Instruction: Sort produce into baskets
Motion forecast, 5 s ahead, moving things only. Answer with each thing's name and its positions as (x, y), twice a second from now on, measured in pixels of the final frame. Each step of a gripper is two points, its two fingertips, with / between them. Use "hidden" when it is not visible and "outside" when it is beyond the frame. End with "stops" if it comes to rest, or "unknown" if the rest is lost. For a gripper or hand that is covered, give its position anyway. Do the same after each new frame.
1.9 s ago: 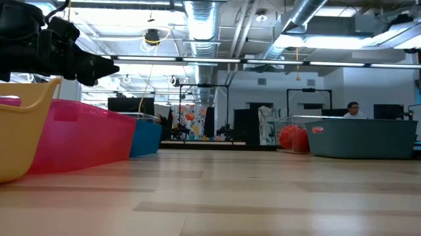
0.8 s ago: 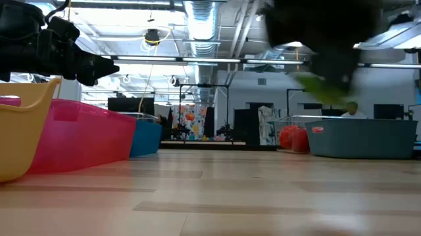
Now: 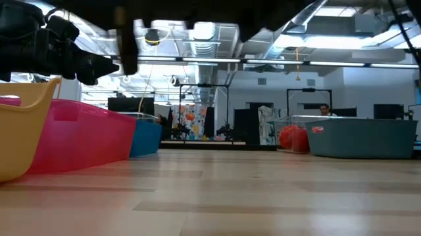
robot's right gripper: outside outside outside/(131, 27) (381, 78)/(371, 84) outside outside outside outside outside (297, 58)/(297, 60) (302, 33)/(305, 51)

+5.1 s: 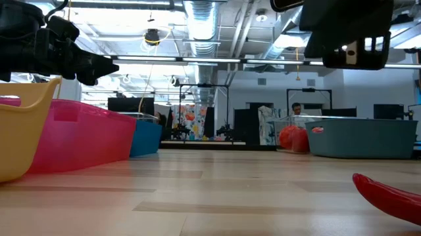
red chili pepper: (391, 199) (391, 199) (391, 199) (391, 199) (391, 199) (391, 199) (391, 199) (379, 206) (151, 14) hidden hidden
robot's right gripper: (302, 28)/(308, 55) outside/(322, 52) outside/(320, 60) (328, 74)/(312, 134) (397, 116)/(359, 156) (383, 133)/(347, 160) outside (382, 229)/(369, 228) (120, 6)/(126, 17) outside outside

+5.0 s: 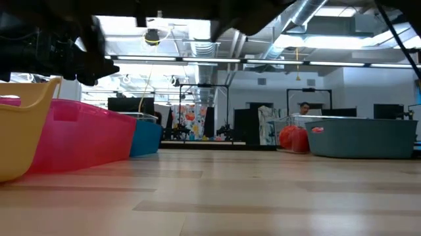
robot's right gripper: outside outside outside outside (306, 68)/(306, 69) (322, 65)/(321, 65) (335, 59)/(334, 60) stops

